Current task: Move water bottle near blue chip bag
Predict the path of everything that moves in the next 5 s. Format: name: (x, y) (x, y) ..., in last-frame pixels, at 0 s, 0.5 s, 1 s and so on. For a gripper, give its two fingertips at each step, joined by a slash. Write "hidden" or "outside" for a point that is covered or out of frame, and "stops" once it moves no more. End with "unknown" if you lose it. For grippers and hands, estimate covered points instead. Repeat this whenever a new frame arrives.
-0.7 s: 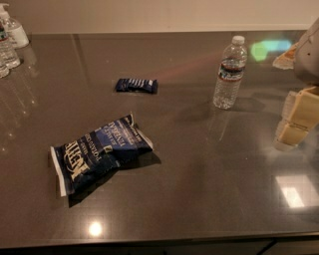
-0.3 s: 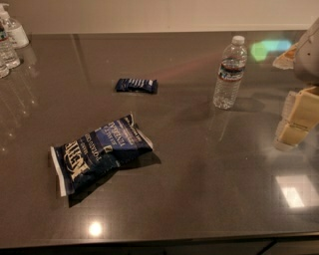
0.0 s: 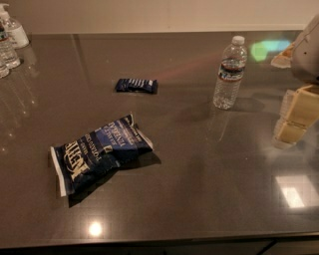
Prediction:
clear plastic water bottle: (230, 74) (230, 74) (230, 74) (230, 74) (230, 74) (230, 74) (230, 74) (230, 72) (226, 69) (216, 69) (203, 75)
robot gripper with yellow fingers: (280, 145)/(273, 63) (265, 125)/(271, 54) (255, 106)/(270, 43) (248, 90)/(267, 36) (242, 81)/(262, 35) (235, 77)/(256, 37) (231, 76)/(249, 41) (229, 72)/(240, 49) (225, 67)/(231, 51) (216, 67)/(221, 51) (202, 73)/(207, 54)

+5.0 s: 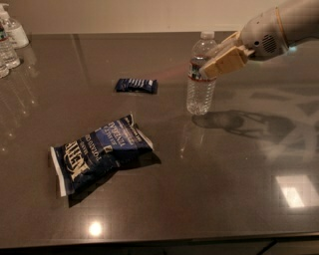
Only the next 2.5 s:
clear plastic water bottle: (203, 75) (190, 84) (177, 94) (168, 103) (165, 108) (164, 105)
robot gripper with yellow fingers: (202, 73)/(207, 54) (189, 84)/(194, 63) (177, 94)/(181, 73) (167, 104)/(171, 81) (165, 110)/(168, 86) (164, 109)/(168, 83)

